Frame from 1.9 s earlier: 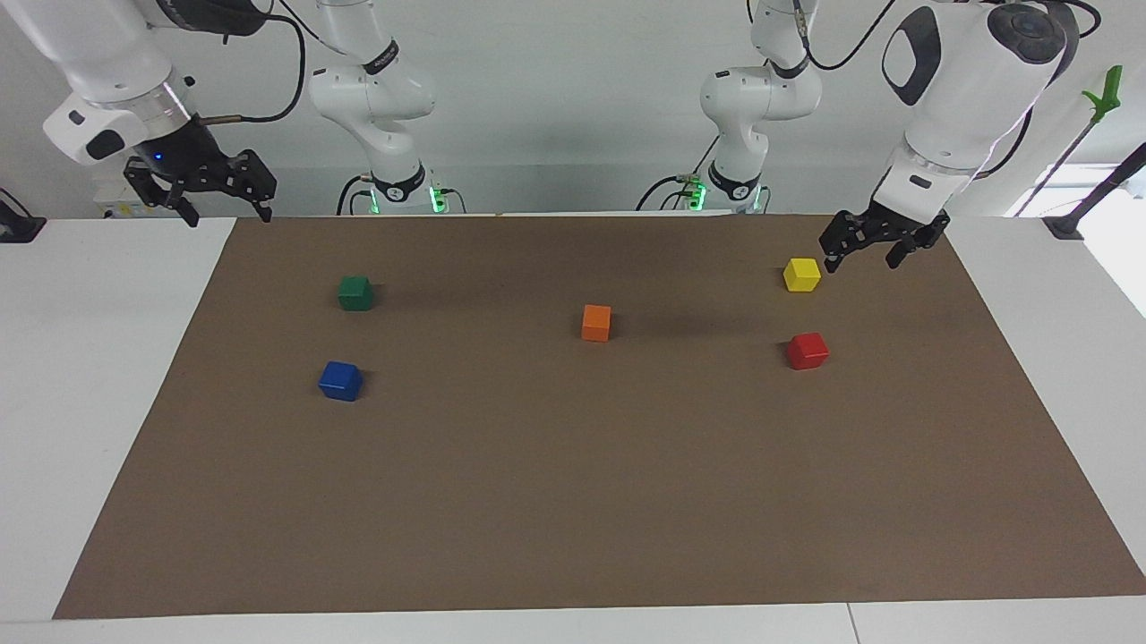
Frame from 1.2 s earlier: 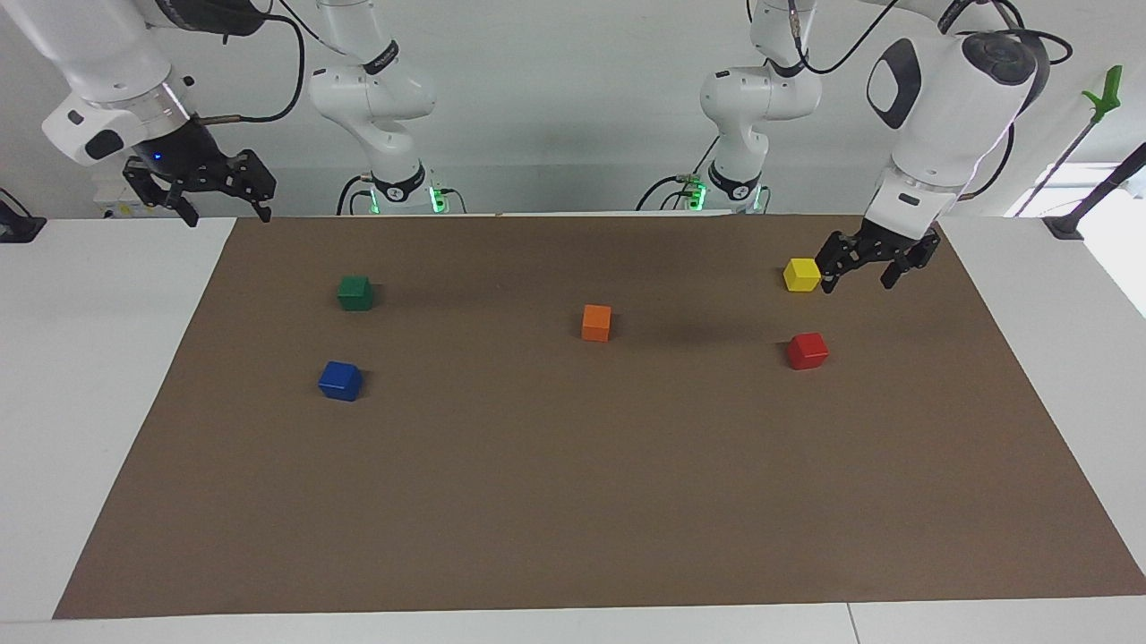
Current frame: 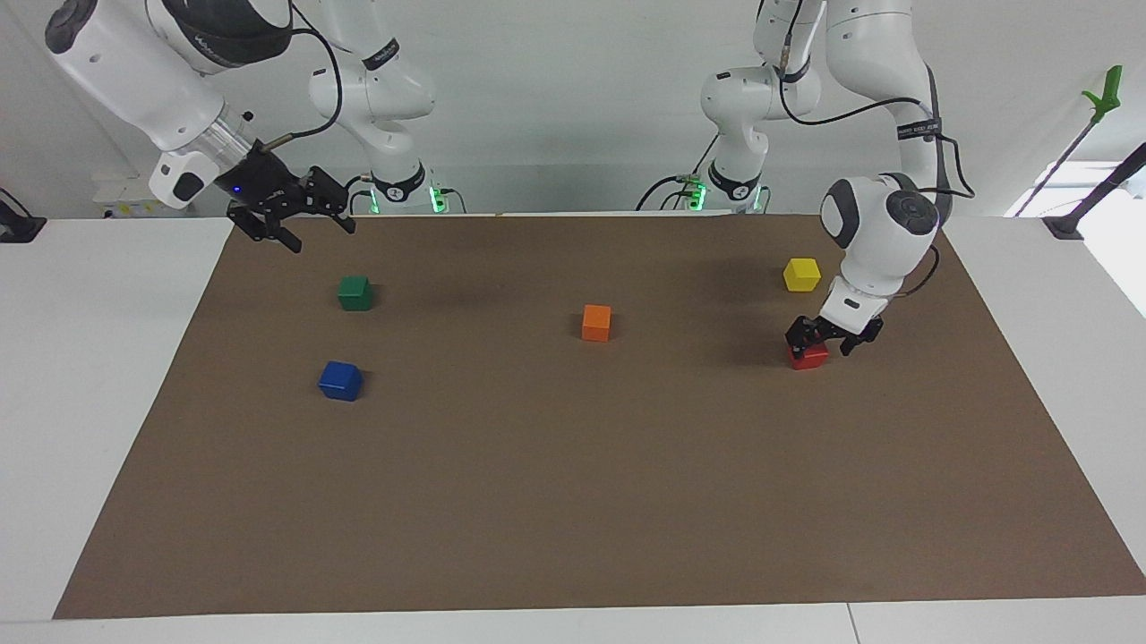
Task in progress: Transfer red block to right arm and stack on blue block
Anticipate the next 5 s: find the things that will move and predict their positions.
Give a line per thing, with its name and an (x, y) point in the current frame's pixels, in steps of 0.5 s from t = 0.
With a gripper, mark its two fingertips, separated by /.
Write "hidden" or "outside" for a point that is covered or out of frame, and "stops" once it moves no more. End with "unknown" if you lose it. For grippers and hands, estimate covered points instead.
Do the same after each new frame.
red block: (808, 351) (806, 349) (782, 324) (705, 273) (610, 217) (548, 206) (537, 203) (541, 205) (543, 207) stops
robot's left gripper: (797, 357)/(842, 353) (791, 356)/(816, 352) (764, 328)/(788, 321) (695, 282)/(705, 264) (599, 230)/(601, 205) (532, 215)/(534, 192) (530, 218)/(531, 197) (532, 218)/(533, 197) (536, 222)/(537, 201) (539, 225)/(541, 194) (571, 242)/(567, 206)
robot's right gripper: (303, 248)/(353, 230) (360, 267)/(386, 231) (416, 251)/(418, 206) (465, 226)/(448, 178) (504, 227)/(473, 185) (540, 228)/(504, 195) (547, 229)/(509, 196) (559, 223)/(523, 191) (563, 218)/(541, 198) stops

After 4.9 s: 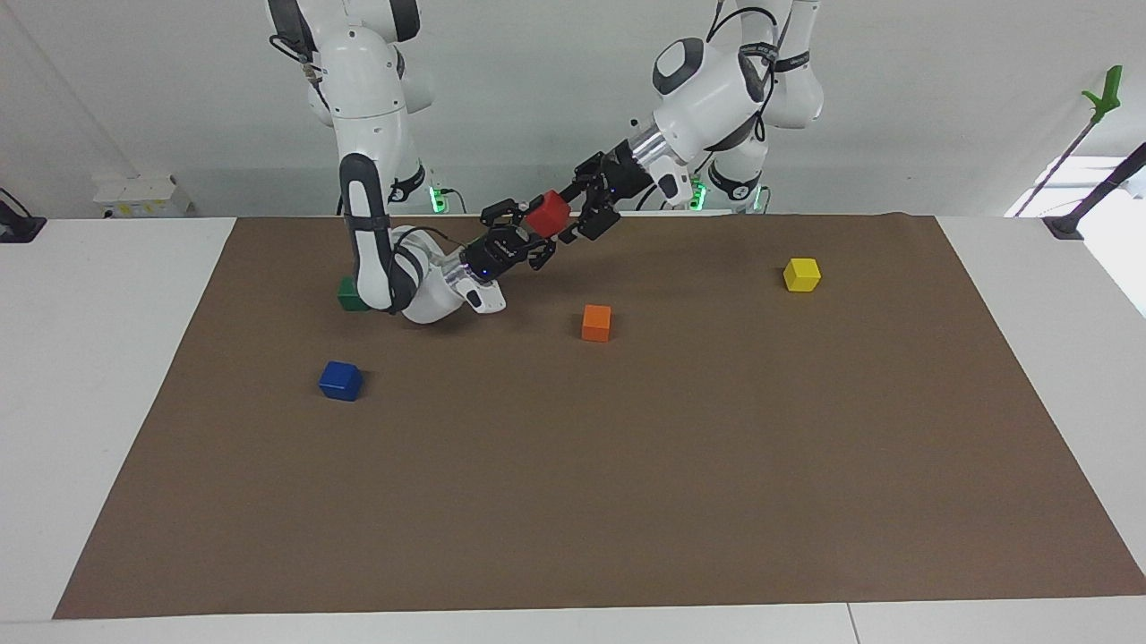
red block: (548, 215) (550, 211) (550, 222) (540, 234) (492, 252) (411, 268) (343, 294) (316, 322) (311, 345) (316, 358) (324, 369)
robot's left gripper: (563, 238)/(560, 203) (629, 260)/(631, 224) (727, 277)/(742, 248) (800, 282)/(834, 258) (802, 283)/(846, 266) (800, 283)/(847, 269) stops
robot's right gripper: (565, 221)/(544, 200) (566, 219)/(547, 197) (567, 232)/(551, 208) (554, 248)/(548, 221) (495, 265)/(505, 240) (398, 280)/(419, 261) (330, 299)/(359, 289) (308, 331)/(338, 330) (299, 344)/(331, 342) (306, 370)/(338, 368) (311, 374)/(341, 372)

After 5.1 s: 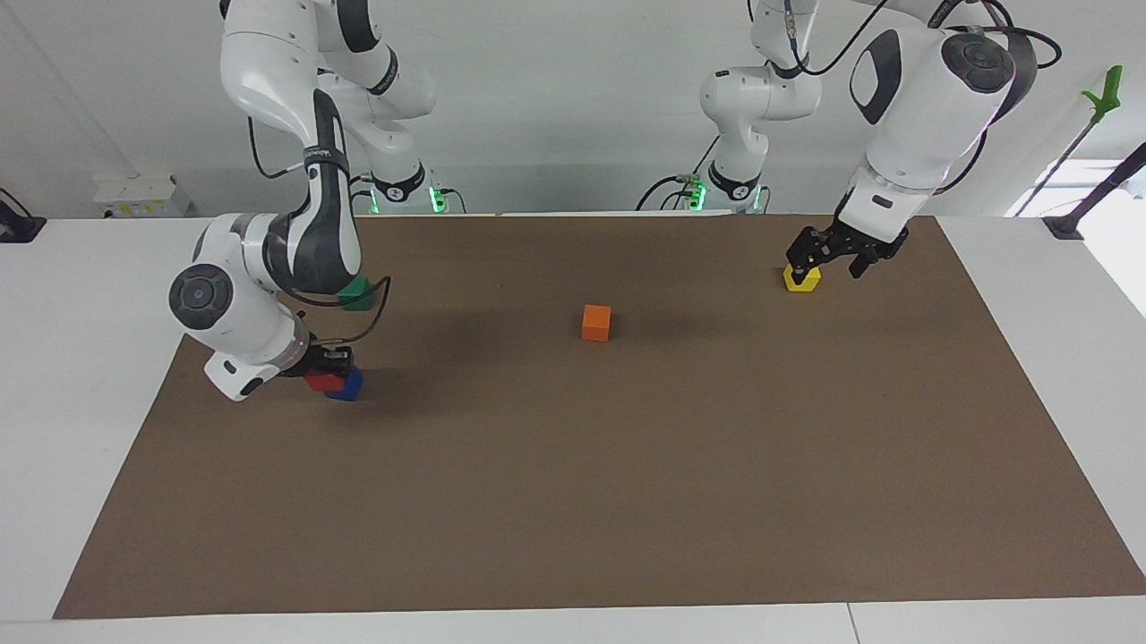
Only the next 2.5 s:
robot's right gripper: (312, 375)/(343, 373) (317, 376)/(347, 374) (318, 375)/(350, 374) (305, 374)/(356, 373) (262, 356)/(322, 351) (225, 287)/(292, 278)

